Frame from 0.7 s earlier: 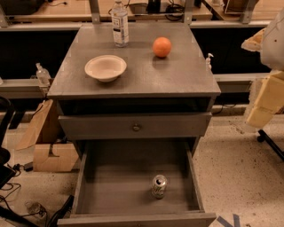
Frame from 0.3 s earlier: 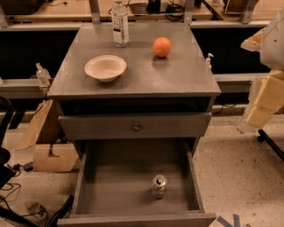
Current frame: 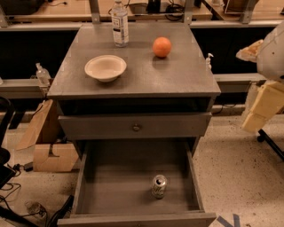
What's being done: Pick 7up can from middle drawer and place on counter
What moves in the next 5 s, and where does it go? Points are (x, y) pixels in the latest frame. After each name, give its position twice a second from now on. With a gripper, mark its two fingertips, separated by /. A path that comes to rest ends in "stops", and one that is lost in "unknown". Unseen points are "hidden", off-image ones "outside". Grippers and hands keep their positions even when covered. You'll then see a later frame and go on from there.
robot gripper: (237, 55)/(246, 130) (225, 83)/(231, 152) (220, 100)/(225, 168) (217, 111)/(225, 180) (215, 117)/(223, 186) (209, 126)/(216, 191) (196, 143)/(201, 200) (186, 153)/(189, 204) (177, 162)/(177, 208) (170, 163)/(169, 208) (162, 166)/(161, 200)

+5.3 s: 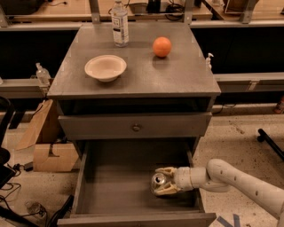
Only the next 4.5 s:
7up can: (158, 185) (159, 180) (165, 172) (176, 140) (180, 113) (179, 89) (179, 66) (178, 65) (177, 67) (177, 67)
robot gripper: (156, 171)/(155, 193) (156, 168)/(155, 186) (159, 160)/(159, 179) (171, 127)/(170, 144) (174, 100)/(173, 116) (174, 77)/(172, 91) (173, 54)/(171, 66) (172, 53)/(170, 65) (172, 55)/(170, 67) (171, 55)/(169, 67)

